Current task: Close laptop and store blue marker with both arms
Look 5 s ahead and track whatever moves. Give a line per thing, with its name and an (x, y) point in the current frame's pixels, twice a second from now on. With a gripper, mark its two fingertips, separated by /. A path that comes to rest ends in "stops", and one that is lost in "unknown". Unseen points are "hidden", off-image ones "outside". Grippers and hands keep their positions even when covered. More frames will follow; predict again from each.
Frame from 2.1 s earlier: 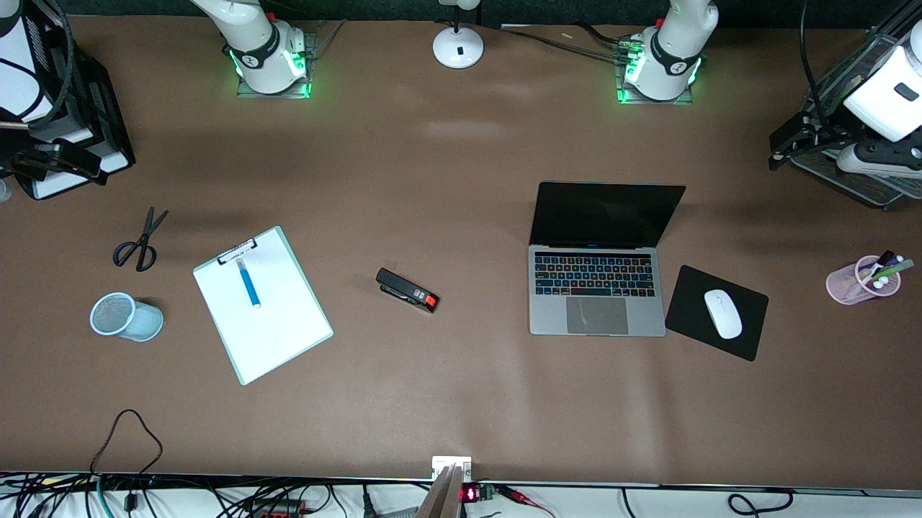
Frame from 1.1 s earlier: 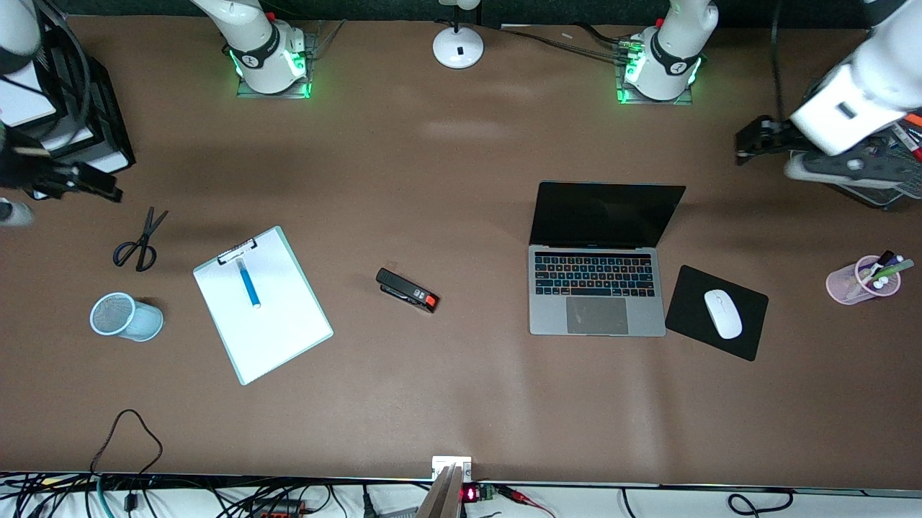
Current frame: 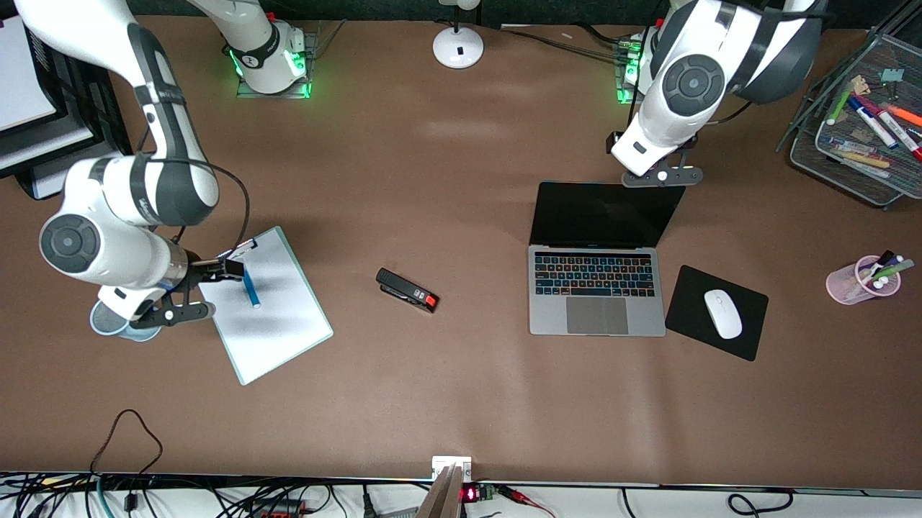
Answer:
silver laptop: (601, 259) (601, 259) (601, 261) (600, 271) (599, 282) (598, 290) stops
robot's left gripper: (620, 151)/(666, 149) (612, 164)/(655, 162) (599, 186)/(641, 185) (586, 222)/(627, 220) (591, 251)/(630, 247) (583, 280)/(617, 274) (574, 287)/(607, 281) (585, 295)/(618, 288) (615, 287)/(652, 278) (657, 280)/(700, 271) (707, 252)/(758, 244)
robot's right gripper: (193, 286)/(237, 278) (207, 299)/(247, 283) (221, 300)/(258, 283) (230, 301)/(261, 287) (235, 301)/(261, 290) (236, 305)/(261, 295) (238, 306)/(260, 297) (240, 306)/(259, 298) (242, 305)/(258, 299) (245, 304)/(256, 300) (251, 303)/(259, 300)

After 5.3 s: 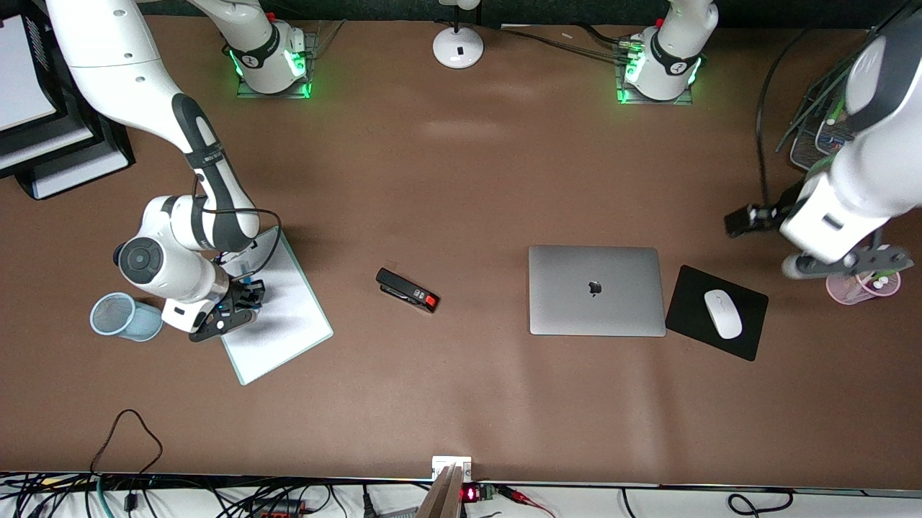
blue marker: (249, 286) (204, 305) (153, 307) (118, 300) (110, 294) (102, 288) (101, 284) (104, 289) (108, 301) (110, 307) (114, 311)
robot's left gripper: (732, 230)/(790, 226) (762, 184)/(829, 182) (788, 151)/(855, 154) (791, 136)/(860, 139) (791, 135)/(860, 138) (791, 135)/(861, 138) (780, 135)/(848, 140) (774, 134)/(840, 137) (779, 137)/(843, 140) (776, 145)/(840, 148) (771, 153)/(834, 157)
robot's right gripper: (249, 309)/(256, 306) (217, 331)/(225, 328) (136, 331)/(145, 326) (108, 313)/(116, 306) (80, 310)/(87, 301) (94, 289)/(98, 280) (112, 273)/(115, 266) (113, 288)/(115, 280) (115, 297)/(117, 289) (120, 303)/(123, 295) (122, 308)/(125, 301)

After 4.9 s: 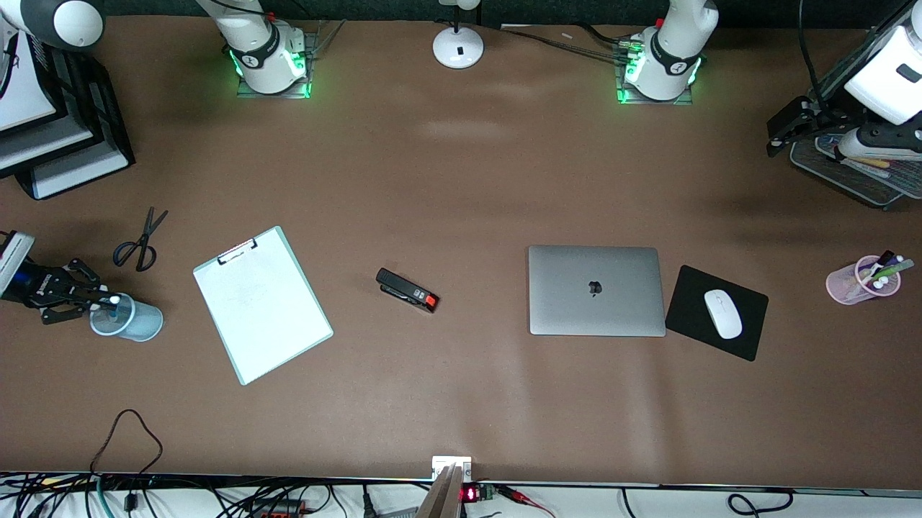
robot's right gripper: (120, 307)/(123, 300) (126, 311)/(129, 304) (131, 311)/(134, 303) (122, 320)/(133, 295) (86, 306)/(100, 262) (36, 279)/(53, 229) (29, 256)/(56, 207) (74, 243)/(116, 209) (89, 209)/(141, 198) (65, 200)/(120, 196) (63, 181)/(118, 181)

